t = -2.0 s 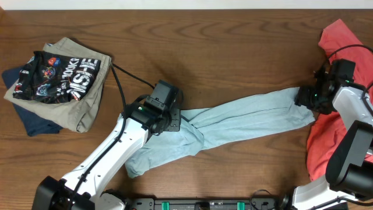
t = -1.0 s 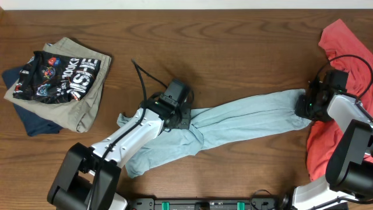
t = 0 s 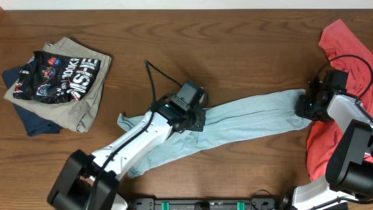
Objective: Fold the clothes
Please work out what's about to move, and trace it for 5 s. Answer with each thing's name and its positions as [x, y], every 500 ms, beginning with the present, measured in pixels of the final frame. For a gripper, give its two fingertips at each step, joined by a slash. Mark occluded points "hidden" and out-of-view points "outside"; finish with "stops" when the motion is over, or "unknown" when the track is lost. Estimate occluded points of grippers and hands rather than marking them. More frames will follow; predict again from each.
light blue shirt: [211, 129] [207, 130] [202, 131] [196, 132] [193, 133] [190, 134] stops
robot's left gripper: [201, 120]/[202, 120] [192, 121]/[205, 124] [147, 113]/[161, 111] [145, 114]/[158, 112] [145, 114]/[158, 112] [145, 114]/[158, 112] [144, 117]/[158, 115] [144, 118]/[158, 116] [137, 131]/[158, 127] [128, 149]/[151, 143] [127, 146]/[149, 138]
robot's right gripper: [300, 110]/[303, 112] [301, 111]/[302, 111] [301, 107]/[301, 107] [270, 107]/[270, 107] [239, 116]/[239, 116] [222, 122]/[232, 116] [238, 116]/[249, 114] [212, 140]/[222, 137] [214, 141]/[224, 137] [226, 125]/[240, 120] [227, 124]/[242, 120]

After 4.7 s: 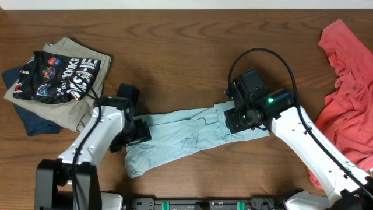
light blue shirt: [188, 134] [189, 134] [192, 131] [191, 129] [190, 127] [209, 127] [211, 126] [210, 128] [209, 128] [210, 125] [204, 130]
robot's left gripper: [124, 147]/[146, 140] [131, 151]/[151, 144] [145, 139]/[146, 139] [111, 125]/[112, 125] [178, 115]/[178, 115] [226, 121]/[228, 121] [220, 110]/[233, 111] [166, 108]/[179, 102] [174, 120]/[189, 116] [180, 123]/[182, 122] [178, 129]/[179, 128]
robot's right gripper: [227, 124]/[241, 120] [228, 124]/[242, 120] [231, 124]/[245, 120] [264, 112]/[281, 112] [270, 111]/[287, 112] [268, 113]/[285, 114] [255, 114]/[271, 113] [213, 132]/[225, 124] [219, 142]/[225, 139] [246, 128]/[253, 127] [247, 124]/[256, 123]

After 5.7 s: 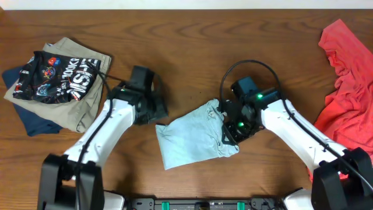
light blue shirt: [197, 137] [198, 135] [199, 130] [199, 130] [199, 130] [200, 129] [139, 95] [84, 70] [70, 69] [66, 74] [61, 79]
robot's left gripper: [153, 114]/[168, 109] [158, 113]/[174, 109] [151, 147]/[168, 144] [154, 124]/[177, 118] [170, 110]/[191, 108] [196, 120]/[197, 120] [140, 82]/[140, 82] [67, 57]/[68, 57] [24, 84]/[44, 63] [44, 74]/[64, 55] [137, 103]/[162, 98]
robot's right gripper: [223, 143]/[231, 139] [219, 153]/[226, 149] [226, 120]/[236, 116] [234, 111]/[250, 106] [239, 121]/[256, 115] [240, 123]/[257, 117] [243, 123]/[259, 117] [244, 124]/[260, 119] [245, 126]/[261, 121] [239, 125]/[260, 119] [222, 118]/[247, 112]

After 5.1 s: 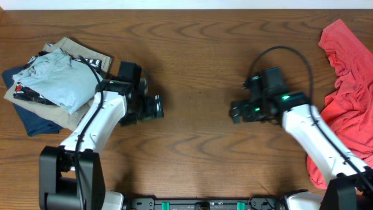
robot's left gripper: [138, 118]/[163, 113] [132, 147]/[160, 143] [127, 129]/[159, 134] [112, 134]/[145, 139] [112, 134]/[145, 139] [112, 135]/[145, 139] [112, 135]/[145, 139] [112, 135]/[145, 139] [112, 135]/[145, 139] [112, 135]/[145, 140] [90, 146]/[121, 137]
robot's right gripper: [231, 114]/[256, 111] [251, 128]/[278, 132] [264, 128]/[294, 128] [269, 149]/[299, 150] [269, 151]/[299, 152] [273, 143]/[304, 143] [270, 117]/[301, 116] stops

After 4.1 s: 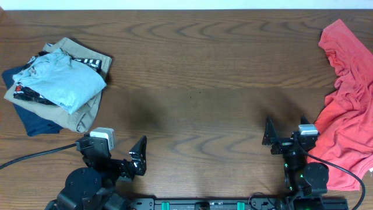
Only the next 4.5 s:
robot's left gripper: [112, 135]/[145, 139] [109, 136]/[142, 140] [89, 146]/[119, 136] [94, 120]/[124, 116] [99, 121]/[129, 118] stops

